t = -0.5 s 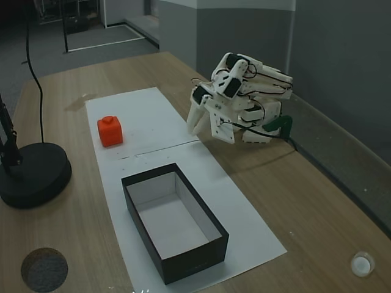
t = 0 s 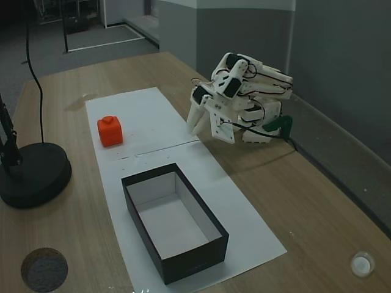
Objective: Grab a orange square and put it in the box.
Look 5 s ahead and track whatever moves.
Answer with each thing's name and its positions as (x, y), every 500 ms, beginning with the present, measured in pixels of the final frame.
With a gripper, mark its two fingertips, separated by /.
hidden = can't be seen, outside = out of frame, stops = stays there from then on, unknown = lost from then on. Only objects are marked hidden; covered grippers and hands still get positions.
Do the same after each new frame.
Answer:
orange cube: (110, 131) (110, 131) (110, 131) (110, 131) (110, 131) (110, 131) (110, 131) (112, 123) (117, 103) (121, 83) (150, 90)
white robot gripper: (188, 132)/(194, 134) (170, 98)/(175, 107) (152, 65)/(156, 80) (139, 65)/(155, 87) (120, 89)/(154, 100) (102, 94)/(143, 100) (94, 97)/(131, 104) (95, 109)/(126, 113) (101, 95)/(128, 97) (106, 81)/(131, 80) (139, 94)/(156, 89)

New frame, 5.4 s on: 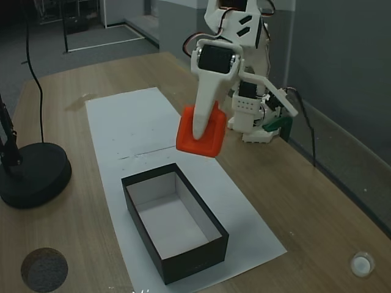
orange cube: (201, 129) (182, 157) (164, 185) (168, 204) (166, 210) stops
white robot gripper: (197, 138)/(202, 127) (176, 167)/(187, 155) (155, 195)/(171, 183) (141, 200)/(172, 183) (126, 123)/(143, 117) (117, 63)/(121, 67) outside (216, 19)/(216, 23) (202, 61)/(203, 65) (187, 103)/(189, 106) (178, 128)/(181, 131)

